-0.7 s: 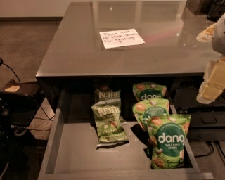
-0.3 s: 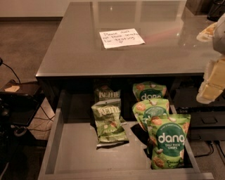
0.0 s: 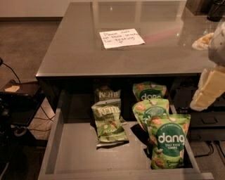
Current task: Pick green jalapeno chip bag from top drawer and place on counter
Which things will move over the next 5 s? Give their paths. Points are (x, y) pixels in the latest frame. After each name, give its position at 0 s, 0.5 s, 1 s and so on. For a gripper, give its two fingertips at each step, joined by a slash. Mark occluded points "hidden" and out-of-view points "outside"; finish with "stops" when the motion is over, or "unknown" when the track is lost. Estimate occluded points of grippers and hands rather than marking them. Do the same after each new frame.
robot gripper: (195, 108)/(194, 46) (173, 118)/(175, 60) (149, 125)/(157, 70) (132, 131)/(144, 78) (128, 137)/(139, 86) (120, 137)/(131, 91) (113, 137)/(126, 94) (111, 136)/(127, 97) (108, 135)/(126, 99) (106, 135)/(124, 102) (103, 134)/(119, 107)

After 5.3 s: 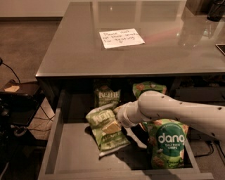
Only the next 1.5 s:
green Kettle jalapeno chip bag: (107, 130) (108, 131) (111, 126) (114, 122)
robot gripper: (103, 130)/(114, 110) (105, 126)/(110, 117) (109, 120)/(112, 114) (111, 116)/(114, 111)

